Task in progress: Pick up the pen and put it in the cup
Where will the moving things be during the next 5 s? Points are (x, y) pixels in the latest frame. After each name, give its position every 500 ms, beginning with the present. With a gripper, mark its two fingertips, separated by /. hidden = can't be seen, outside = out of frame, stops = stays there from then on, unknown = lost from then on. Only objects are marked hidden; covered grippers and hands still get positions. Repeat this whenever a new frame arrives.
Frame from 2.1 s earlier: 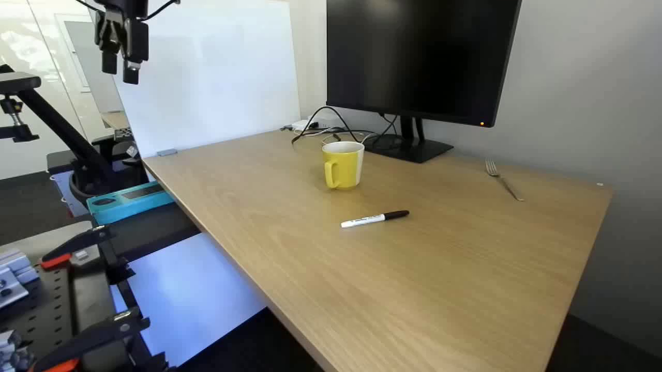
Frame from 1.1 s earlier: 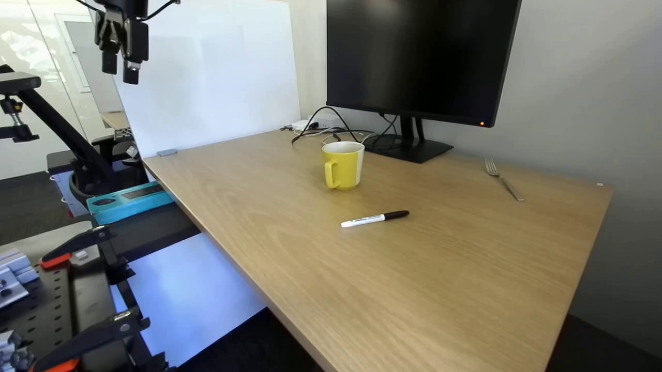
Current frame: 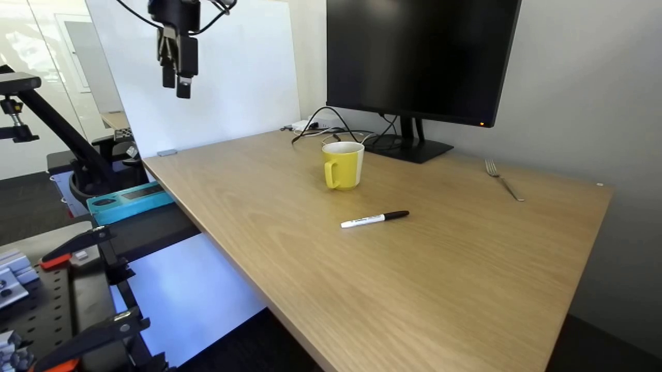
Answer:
gripper: (186, 98)/(171, 89) (228, 115)/(219, 104) (253, 138)/(249, 124) (273, 170)/(272, 153) (310, 197)/(310, 176) (324, 207)/(325, 184) (324, 207)/(325, 184) (324, 207)/(325, 184) (339, 223)/(331, 200) (365, 227)/(348, 206) (372, 234)/(353, 213)

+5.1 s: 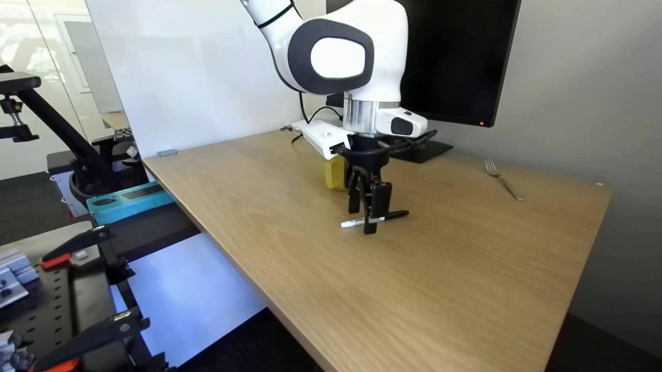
white marker pen with black cap: (375, 218) (373, 216) (381, 205) (393, 188) (396, 152) (374, 117) (343, 86) (334, 85) (329, 90) (326, 98) (325, 110)
gripper: (371, 234)/(354, 215) (363, 226)/(357, 219) (365, 222)/(362, 219) (378, 203)/(376, 200) (388, 160)/(386, 158) (356, 112)/(355, 110) (329, 83)/(329, 80) (322, 84)/(323, 81) (318, 88)/(319, 85) (316, 95)/(318, 91) (314, 109)/(315, 106)

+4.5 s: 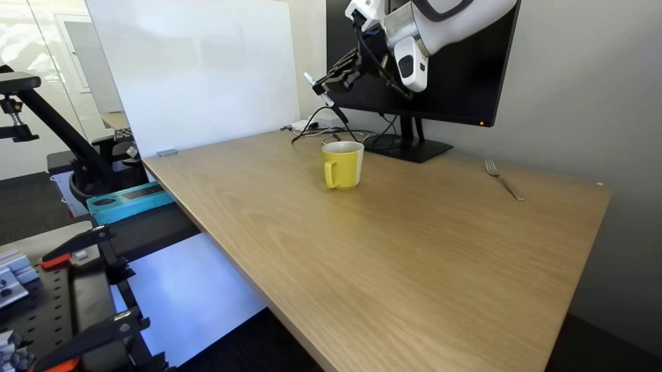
white marker pen with black cap: (326, 98) (325, 111) (324, 125) (328, 139) (335, 153) (338, 156) stops
gripper: (316, 95)/(317, 92) (314, 110)/(315, 107) (314, 119)/(316, 117) (313, 128)/(315, 125) (314, 130)/(317, 127) (315, 135)/(324, 121) (327, 129)/(335, 109) (351, 107)/(354, 89) (390, 75)/(383, 61) (411, 59)/(391, 52) (417, 54)/(386, 57)

